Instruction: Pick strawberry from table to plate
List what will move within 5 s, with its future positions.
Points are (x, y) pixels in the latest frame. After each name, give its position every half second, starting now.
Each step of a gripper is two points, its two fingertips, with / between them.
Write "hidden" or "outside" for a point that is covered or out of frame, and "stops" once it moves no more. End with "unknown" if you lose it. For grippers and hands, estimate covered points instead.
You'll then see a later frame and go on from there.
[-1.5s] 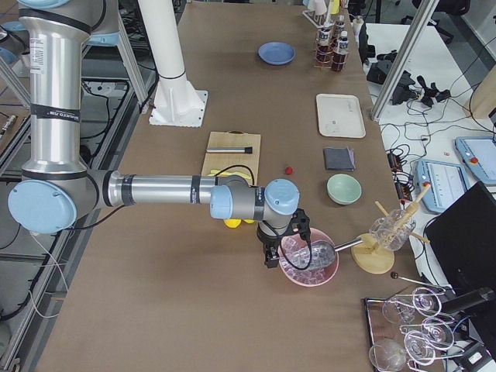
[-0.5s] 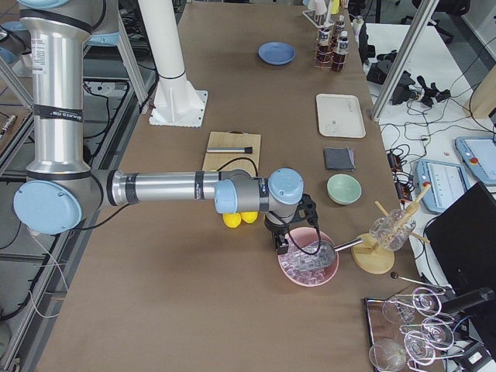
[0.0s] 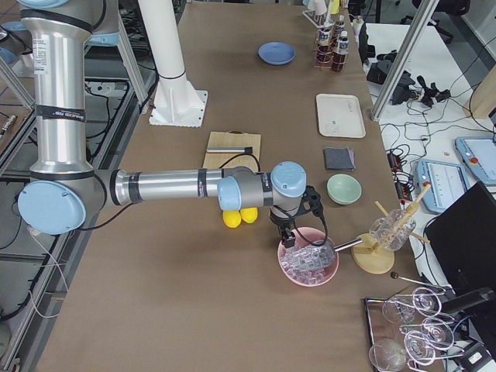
blue plate: (277, 53) (277, 53) (277, 53) (277, 53) (277, 53) (277, 53) (277, 53) (278, 54) (279, 56) (281, 70) (281, 88)
robot's left gripper: outside/(276, 4) outside/(279, 4) outside/(280, 3) (287, 7)/(285, 10) (284, 26)/(282, 30) (281, 38)/(280, 42) (280, 41)/(279, 44) (278, 45)/(277, 48) (279, 47)/(279, 48) (284, 52)/(284, 52) (285, 74)/(285, 74)
robot's right gripper: (275, 217)/(285, 242) (279, 214)/(289, 238) (284, 208)/(293, 232) (293, 188)/(301, 210) (297, 167)/(301, 188) (295, 156)/(298, 175) stops

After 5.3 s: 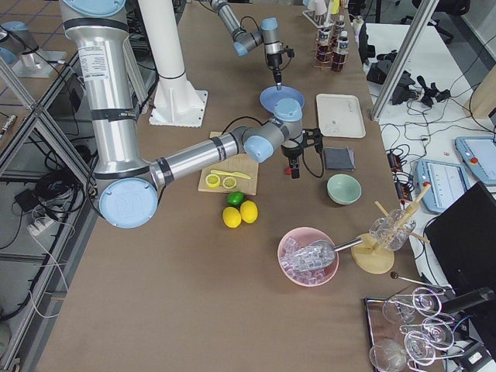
robot's left gripper: (279, 91)/(279, 91) (276, 97)/(276, 98) (280, 91)/(281, 93) (290, 51)/(290, 54) (294, 13)/(292, 17) outside/(290, 2) outside/(290, 1) outside outside stops
robot's right gripper: (294, 158)/(296, 177) (292, 157)/(294, 176) (290, 157)/(292, 175) (286, 154)/(287, 172) (285, 159)/(285, 175) (289, 164)/(290, 178) (289, 168)/(289, 178) (290, 164)/(290, 169) (292, 140)/(292, 145) (287, 113)/(286, 117) (283, 108)/(282, 112)

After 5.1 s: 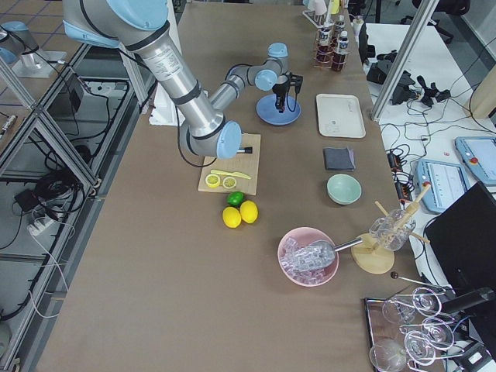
robot's right gripper: (282, 108)/(281, 112) (278, 108)/(276, 112) (278, 107)/(277, 111) (278, 107)/(277, 111) (278, 106)/(276, 113) (286, 100)/(283, 113) (304, 110)/(302, 124) (308, 136)/(311, 153) (299, 179)/(306, 200) (278, 220)/(286, 245) (265, 234)/(269, 261)

